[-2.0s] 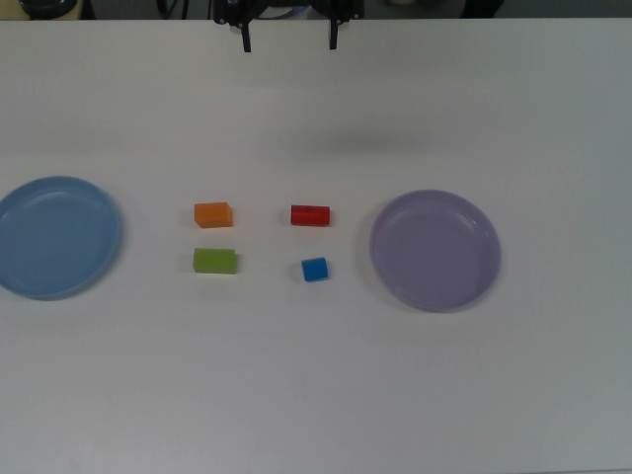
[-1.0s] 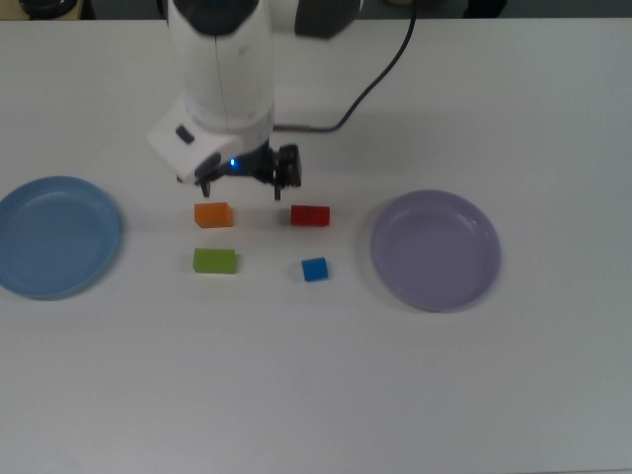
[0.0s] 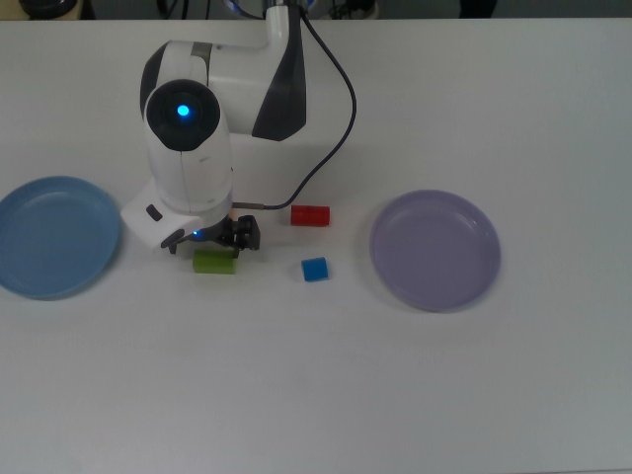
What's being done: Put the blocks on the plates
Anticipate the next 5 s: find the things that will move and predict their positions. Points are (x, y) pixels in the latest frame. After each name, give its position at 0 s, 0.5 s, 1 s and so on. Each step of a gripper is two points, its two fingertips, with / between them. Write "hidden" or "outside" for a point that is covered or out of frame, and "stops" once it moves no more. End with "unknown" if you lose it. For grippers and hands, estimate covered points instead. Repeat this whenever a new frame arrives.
green rectangular block: (215, 261) (212, 262) (212, 262) (203, 259) (161, 245) (74, 212) (76, 221) stops
gripper: (177, 250)/(235, 255) (180, 256)/(237, 260) (179, 257)/(236, 261) (184, 259)/(226, 263) (140, 237)/(182, 244) (46, 206)/(85, 216) (44, 217)/(90, 228) (52, 220)/(111, 231) (166, 218)/(223, 216) (183, 215)/(236, 211) (196, 216)/(227, 214)

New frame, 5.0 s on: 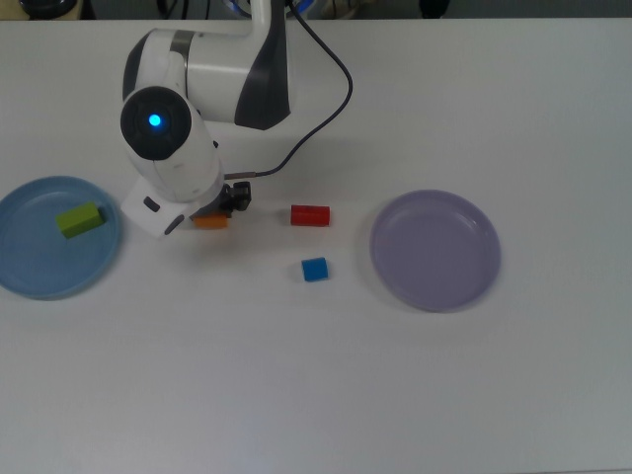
orange block: (209, 216) (126, 213) (60, 242) (63, 254) stops
blue cube: (314, 270) (314, 270) (314, 270) (314, 270) (314, 270) (314, 270) (314, 270) (315, 270) (317, 270) (318, 270) (332, 268)
gripper: (196, 216)/(227, 214) (107, 204)/(141, 205) (49, 241)/(82, 247) (35, 245)/(80, 253) (96, 259)/(156, 272) (235, 261)/(296, 263) (278, 258)/(335, 249) (290, 266)/(326, 260) (307, 276)/(330, 270) (305, 277)/(334, 269) (318, 277)/(340, 270)

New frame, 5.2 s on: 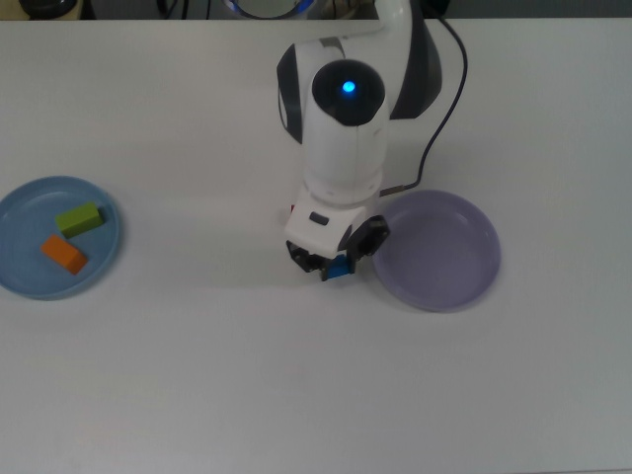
blue cube: (337, 267) (420, 255) (407, 274) stops
gripper: (324, 276)/(348, 270) (405, 263)/(428, 257) (403, 267)/(443, 259) (330, 240)/(388, 237) (271, 219)/(325, 208) (275, 220)/(328, 207) (280, 224)/(333, 213) (287, 222)/(338, 209) (286, 220)/(338, 208) (285, 206)/(337, 212) (291, 206)/(328, 212)

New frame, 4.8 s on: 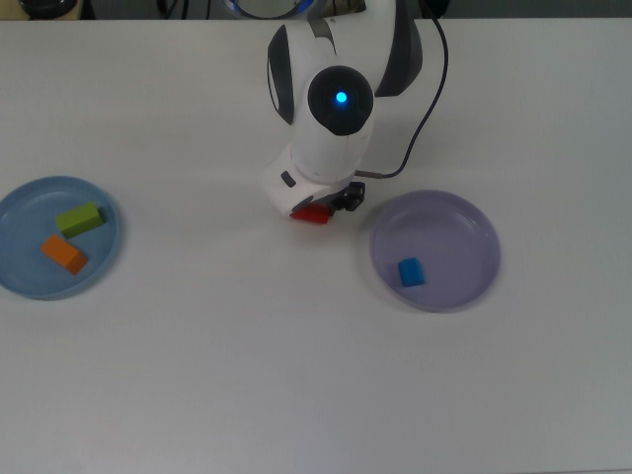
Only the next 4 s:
red cylinder block: (310, 212) (302, 210) (394, 203) (433, 235) (433, 237) (432, 234) (429, 228) (424, 217) (421, 213)
gripper: (291, 206)/(330, 212) (283, 206)/(322, 211) (365, 206)/(404, 197) (411, 238)/(445, 225) (403, 242)/(454, 223) (311, 161)/(375, 157) (228, 65)/(300, 79) (211, 64)/(285, 74) (214, 69)/(287, 78)

